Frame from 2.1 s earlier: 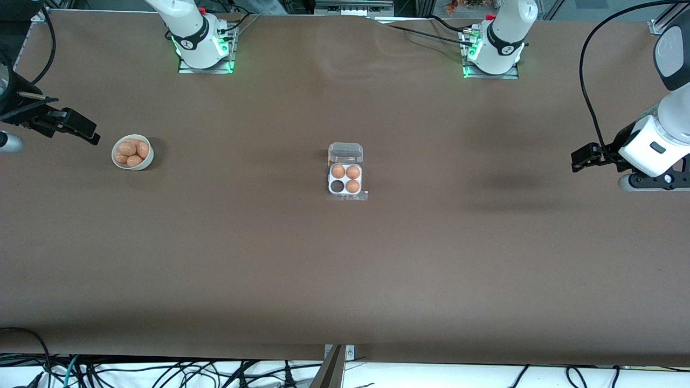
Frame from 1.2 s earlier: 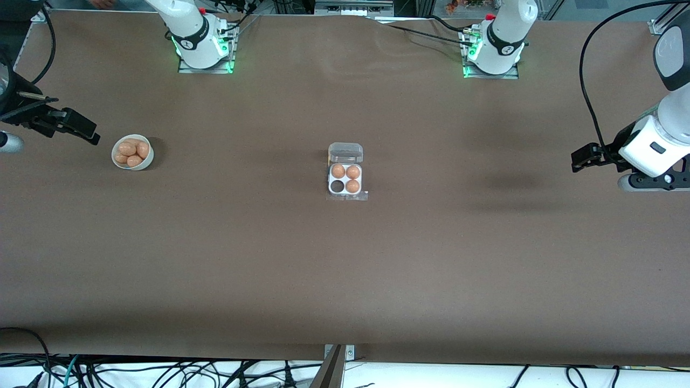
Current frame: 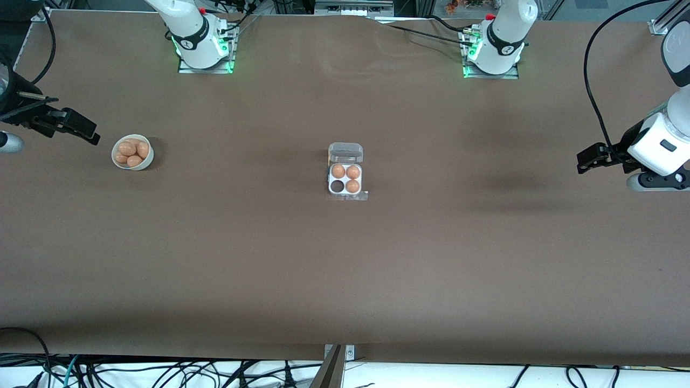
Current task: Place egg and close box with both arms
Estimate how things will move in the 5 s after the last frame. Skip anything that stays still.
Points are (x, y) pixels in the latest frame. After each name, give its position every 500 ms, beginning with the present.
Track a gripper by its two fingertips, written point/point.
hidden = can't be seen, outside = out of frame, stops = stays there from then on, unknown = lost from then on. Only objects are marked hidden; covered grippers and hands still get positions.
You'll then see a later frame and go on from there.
robot's left gripper: (581, 169)/(623, 168) (581, 169)/(623, 168) (581, 169)/(623, 168) (583, 170)/(624, 168) (588, 171)/(630, 169) (598, 171)/(640, 169) stops
robot's right gripper: (55, 134)/(96, 141) (55, 134)/(96, 141) (65, 140)/(105, 144) (68, 150)/(103, 156) (83, 151)/(114, 155) (95, 146)/(123, 150) (107, 148)/(135, 150) (113, 148)/(135, 149) (119, 147)/(134, 148) stops

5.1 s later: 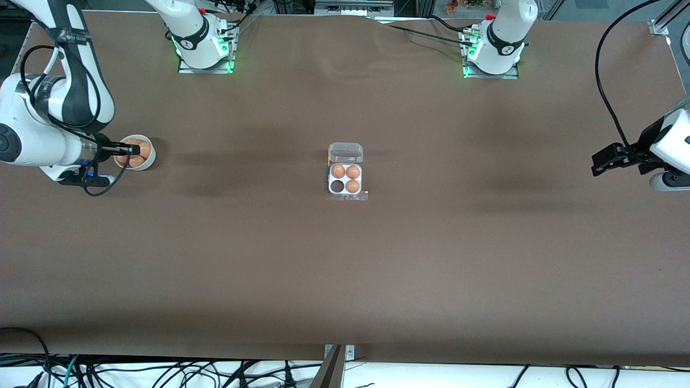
brown egg: (132, 148) (187, 160) (252, 167) (310, 177) (332, 184) stops
robot's right gripper: (121, 149)/(137, 150) (169, 158)/(186, 160) (245, 164)/(260, 169) (305, 173)/(319, 179) (327, 176)/(339, 183) (333, 175)/(345, 182) (331, 175)/(346, 183) (326, 180)/(350, 193) (300, 199)/(324, 214) (254, 206)/(282, 220) (174, 200)/(208, 206)

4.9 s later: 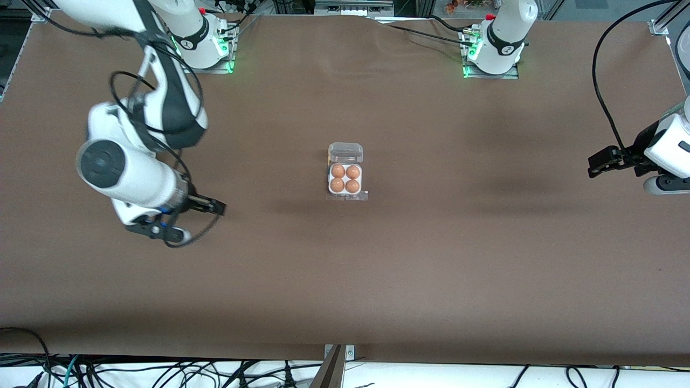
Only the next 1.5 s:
robot's right gripper: (187, 203)/(219, 211) (111, 174)/(149, 176) (72, 141)/(114, 146) (64, 135)/(105, 140)

